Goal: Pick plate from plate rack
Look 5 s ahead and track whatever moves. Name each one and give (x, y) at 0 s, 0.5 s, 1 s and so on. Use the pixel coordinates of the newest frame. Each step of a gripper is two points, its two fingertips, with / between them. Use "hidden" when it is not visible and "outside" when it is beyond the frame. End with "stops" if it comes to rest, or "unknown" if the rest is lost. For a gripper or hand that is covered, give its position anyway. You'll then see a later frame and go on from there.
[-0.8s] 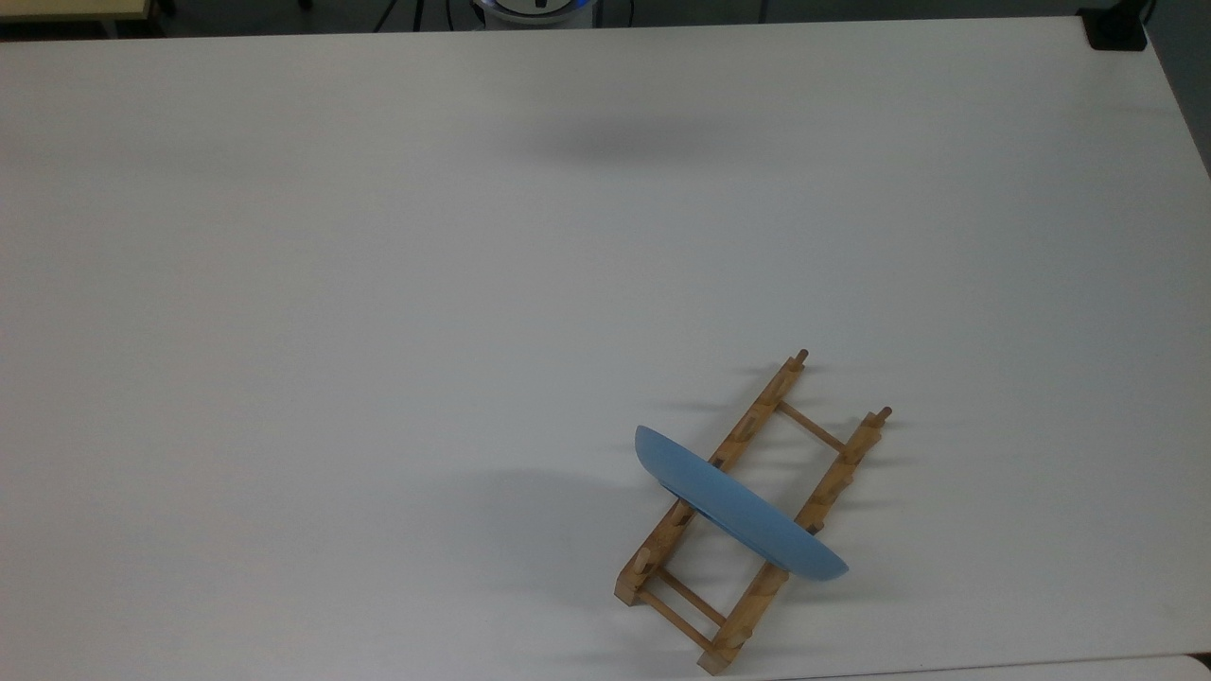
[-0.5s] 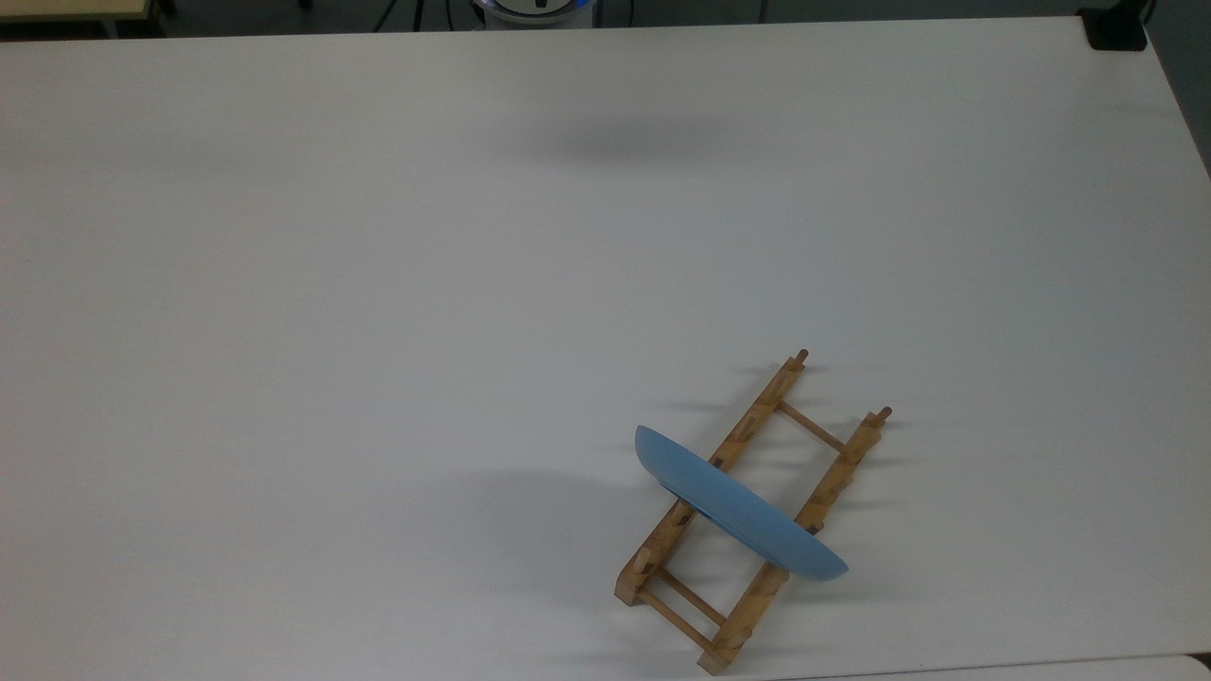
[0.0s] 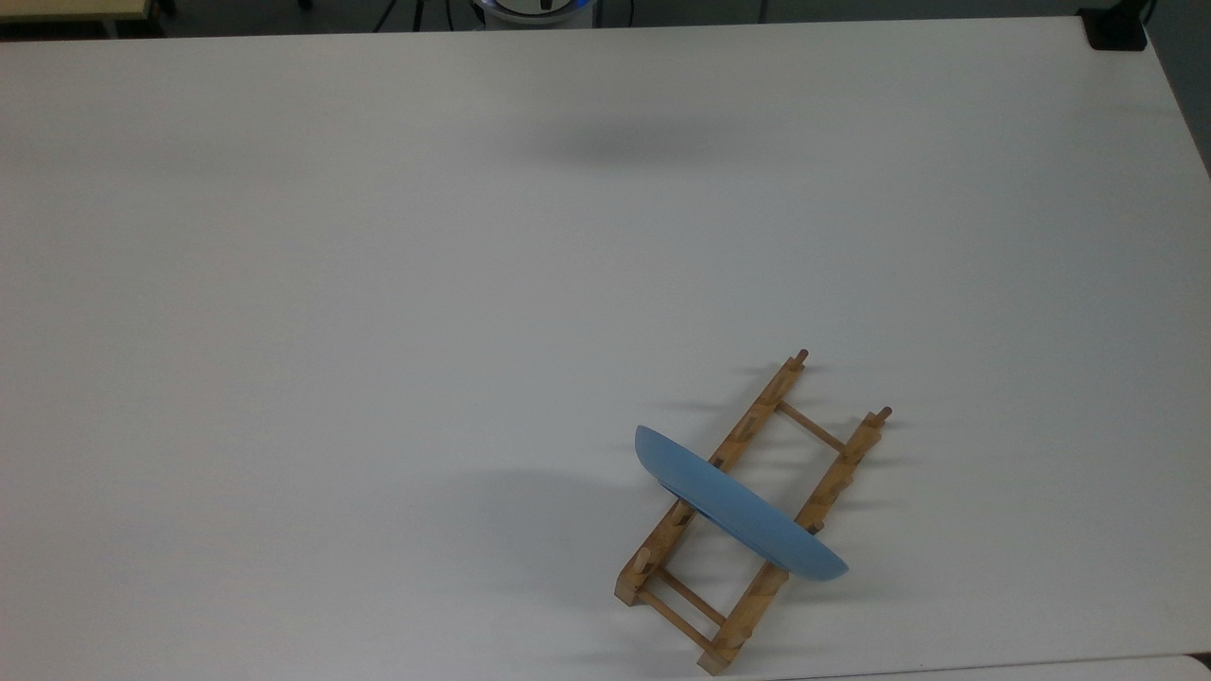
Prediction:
blue plate: (738, 503) (738, 503) (738, 503) (738, 503) (738, 503) (738, 503) (752, 492) (769, 481) (691, 455) (558, 347) (484, 237)
wooden plate rack: (753, 513) (753, 513) (753, 513) (753, 513) (753, 513) (753, 513) (765, 500) (776, 488) stops
gripper: outside/(541, 2) (400, 41)/(512, 33) (416, 213)/(540, 207) (534, 343)/(657, 335) (575, 418)/(684, 411) (617, 447)/(679, 444) (642, 450)/(652, 450) (646, 452)/(654, 451) (599, 410)/(608, 410) (436, 321)/(444, 322) (366, 182)/(373, 181)

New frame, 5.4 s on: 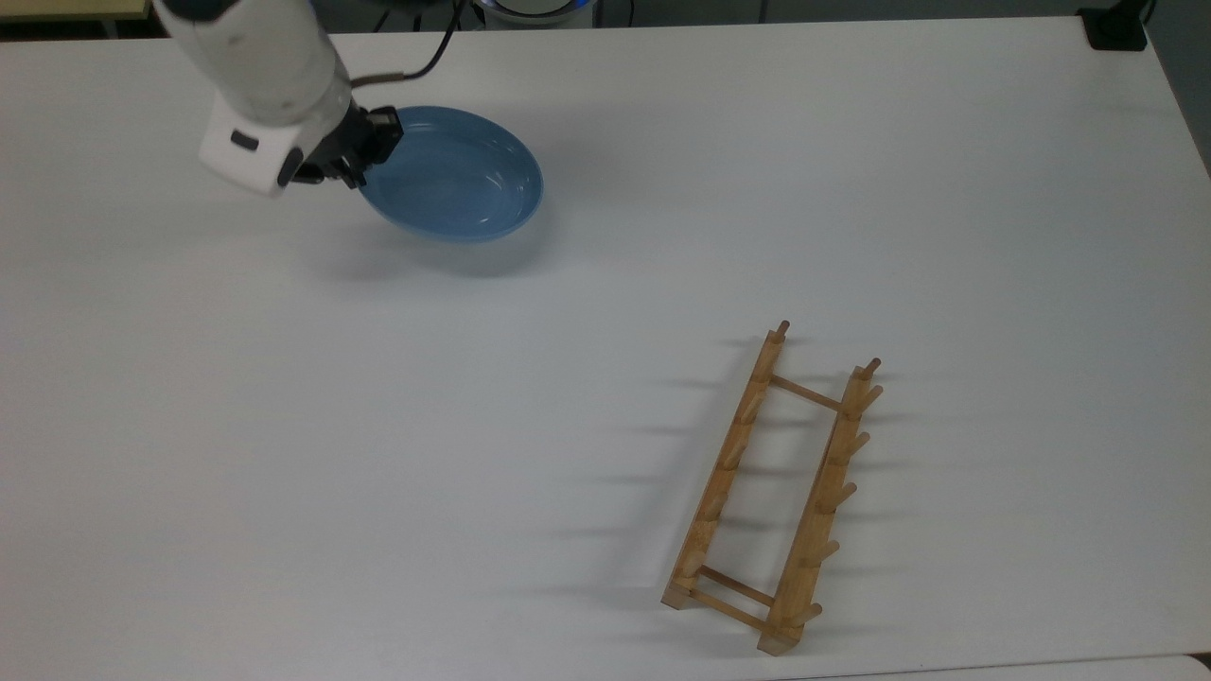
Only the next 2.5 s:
blue plate: (450, 174) (446, 204) (441, 219) stops
gripper: (355, 182)/(361, 180) (358, 216)/(363, 214) (329, 232)/(370, 220) (285, 181)/(376, 178) (388, 45)/(489, 69) outside

